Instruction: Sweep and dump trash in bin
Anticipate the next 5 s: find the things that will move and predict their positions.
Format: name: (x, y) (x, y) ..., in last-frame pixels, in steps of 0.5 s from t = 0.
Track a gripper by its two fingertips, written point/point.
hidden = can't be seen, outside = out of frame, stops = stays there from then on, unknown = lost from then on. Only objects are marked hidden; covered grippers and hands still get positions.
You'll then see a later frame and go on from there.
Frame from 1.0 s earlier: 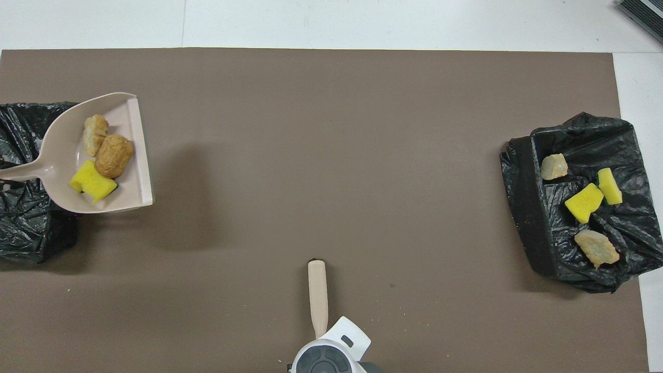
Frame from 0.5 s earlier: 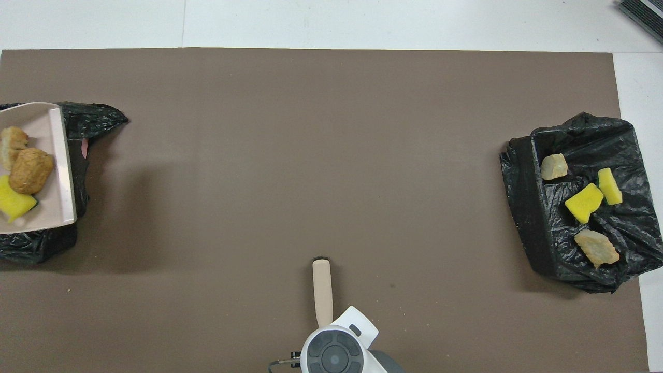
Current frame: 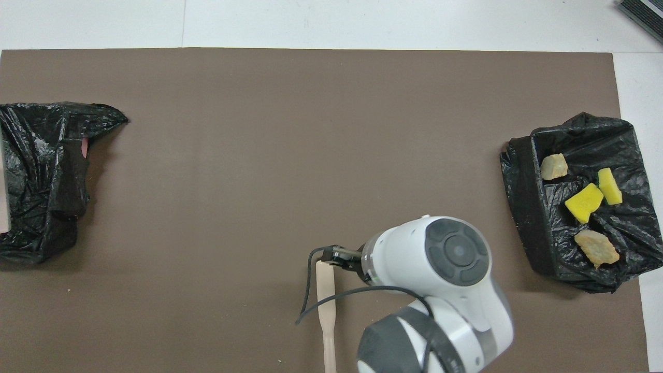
beige dustpan: (1, 187) hidden hidden hidden (48, 162) (127, 159) (176, 148) (230, 136) (293, 135) (320, 154) (324, 164)
robot's left gripper: outside outside outside outside outside (53, 184)/(48, 169) (155, 198)/(143, 187) (244, 192)/(229, 187) (313, 204)/(296, 199) (323, 204)/(285, 194) (277, 179)/(237, 175)
robot's right gripper: (374, 276)/(333, 265) (469, 201)/(423, 187) (590, 164)/(529, 155) (611, 162)/(546, 152) (633, 171)/(569, 159) (636, 185)/(570, 179) stops

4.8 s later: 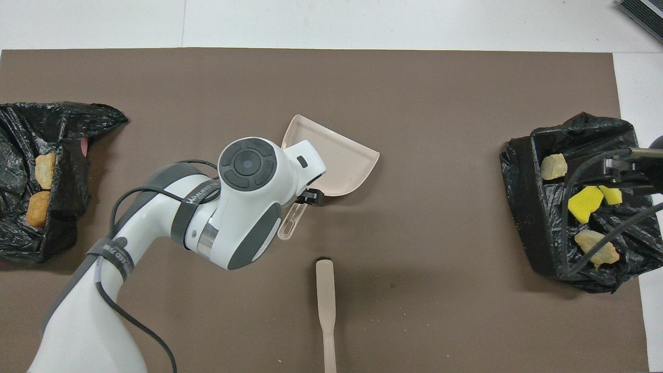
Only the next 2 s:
robot's left gripper: (307, 197)/(268, 190) (241, 155)/(200, 155) (160, 135)/(114, 135) (121, 158)/(69, 155) (115, 161)/(62, 159)

